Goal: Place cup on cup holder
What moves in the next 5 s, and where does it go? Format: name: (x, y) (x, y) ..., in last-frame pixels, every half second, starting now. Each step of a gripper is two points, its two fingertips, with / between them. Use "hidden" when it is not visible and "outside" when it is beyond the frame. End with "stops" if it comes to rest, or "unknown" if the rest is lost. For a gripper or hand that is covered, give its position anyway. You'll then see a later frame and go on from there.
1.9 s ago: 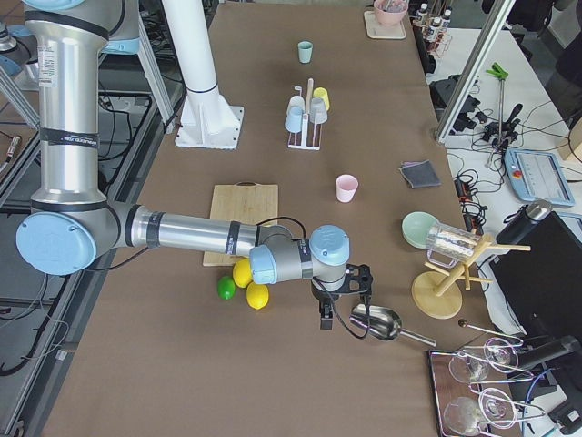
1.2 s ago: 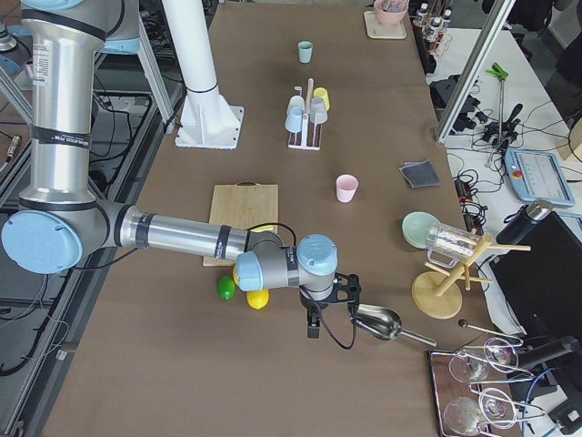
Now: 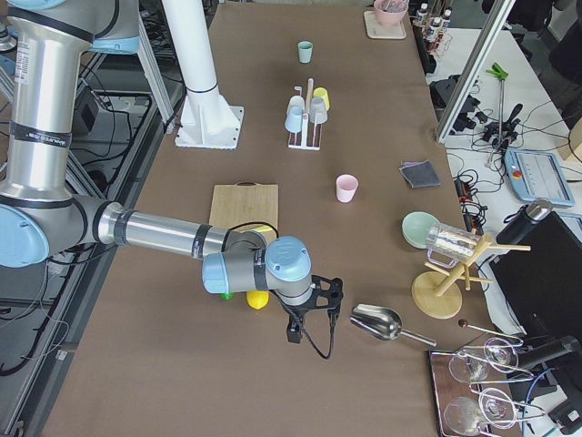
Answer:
robot's left gripper: outside outside outside (350, 8)/(348, 21) (343, 20)/(340, 33) (342, 23)/(335, 34) (339, 21)/(331, 32) (338, 24)/(331, 34) (334, 34)/(326, 44) (330, 42)/(320, 51) (323, 48)/(313, 56)
robot's right gripper: (305, 301)/(299, 334) (306, 302)/(300, 335) (307, 301)/(301, 334) (306, 299)/(302, 332) (321, 272)/(321, 303) (360, 214)/(363, 239) (357, 183)/(360, 204) (364, 169)/(367, 188) (379, 169)/(384, 187) (374, 178)/(382, 196) (367, 176)/(375, 195)

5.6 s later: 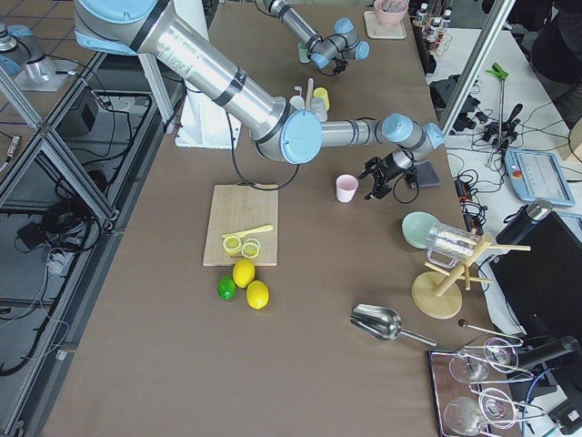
pink cup: (346, 188) (346, 188) (346, 188) (346, 188) (346, 188) (346, 188) (346, 188) (347, 183) (365, 158) (382, 134) (391, 118)
mint green cup: (305, 52) (305, 52) (305, 52) (305, 52) hidden hidden hidden hidden hidden (331, 35) (355, 25)
robot's left gripper: (318, 48)/(308, 57) (314, 48)/(303, 56) (310, 47)/(300, 55) (310, 47)/(299, 55) (307, 45)/(296, 52) (306, 44)/(295, 51) (306, 45)/(296, 50) (305, 44)/(296, 49) (309, 40)/(301, 45) (331, 27)/(323, 33) (359, 18)/(351, 26)
robot's right gripper: (359, 179)/(364, 198) (356, 181)/(361, 200) (354, 180)/(358, 199) (350, 184)/(354, 202) (345, 185)/(349, 203) (343, 184)/(347, 202) (341, 184)/(345, 201) (341, 182)/(344, 195) (356, 162)/(359, 175) (380, 129)/(386, 142) (389, 115)/(400, 127)

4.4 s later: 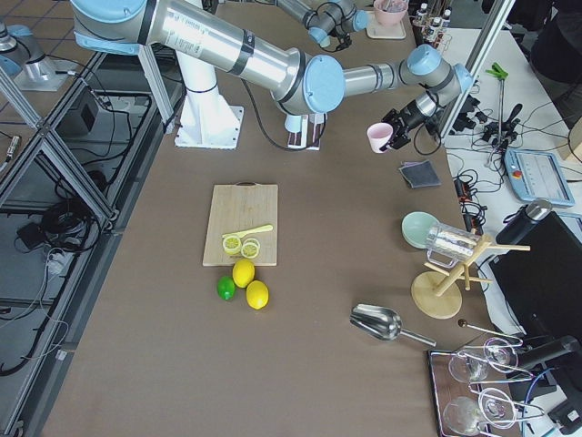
pink cup: (380, 137) (388, 122) (397, 107) (401, 90) (396, 89) (389, 94) (378, 97) (362, 97) (345, 97) (332, 96) (328, 96)
mint green cup: (325, 38) (349, 27) (373, 17) (376, 10) (366, 8) (354, 7) (342, 10) (332, 25) (322, 40) (313, 53) (306, 63)
robot's left gripper: (324, 31)/(315, 36) (352, 20)/(344, 27) (375, 13)/(366, 23) (382, 9)/(373, 20) (373, 3)/(363, 16) outside/(354, 8) (348, 13)/(337, 19) (333, 32)/(322, 35) (324, 45)/(313, 46) (321, 61)/(310, 64) (312, 74)/(301, 78)
robot's right gripper: (375, 137)/(380, 150) (387, 118)/(397, 130) (392, 108)/(406, 118) (400, 88)/(415, 94) (390, 86)/(405, 92) (383, 93)/(398, 100) (373, 87)/(388, 96) (352, 82)/(367, 91) (333, 84)/(348, 92) (326, 90)/(340, 97) (321, 88)/(336, 96)

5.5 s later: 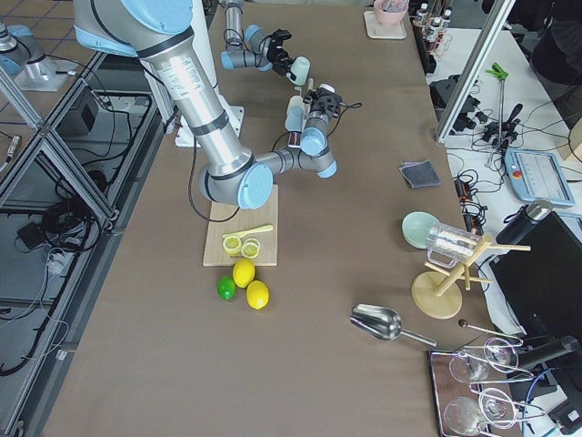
pink cup: (324, 96) (325, 100) (325, 102) (324, 104) (322, 107) (319, 118) (318, 121) (318, 121) hidden hidden hidden
mint green cup: (299, 71) (299, 72) (298, 79) (297, 88) (295, 95) stops
robot's left gripper: (306, 77)/(295, 81) (307, 77)/(296, 81) (307, 79)/(296, 83) (307, 79)/(295, 84) (308, 77)/(294, 83) (315, 70)/(301, 77) (342, 60)/(334, 76) (348, 48)/(342, 66) (346, 38)/(340, 56) (350, 26)/(344, 45) (353, 16)/(349, 33)
robot's right gripper: (318, 89)/(333, 96) (321, 92)/(335, 99) (319, 94)/(334, 101) (318, 95)/(332, 102) (318, 96)/(335, 104) (327, 92)/(347, 102) (371, 98)/(392, 111) (418, 130)/(433, 150) (397, 143)/(404, 165) (343, 175)/(346, 197) (329, 247)/(331, 273)

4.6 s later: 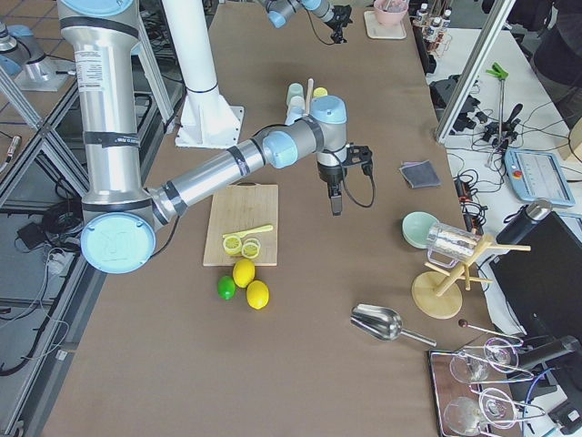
robot's left gripper: (351, 24)/(346, 41) (353, 13)/(349, 29) (350, 4)/(349, 16) outside/(352, 7) outside/(349, 6) (342, 1)/(345, 7) outside/(340, 3) outside outside outside/(321, 1) outside/(321, 1)
robot's right gripper: (334, 192)/(338, 214) (326, 268)/(325, 297) (325, 287)/(320, 321) (335, 274)/(329, 306) stops

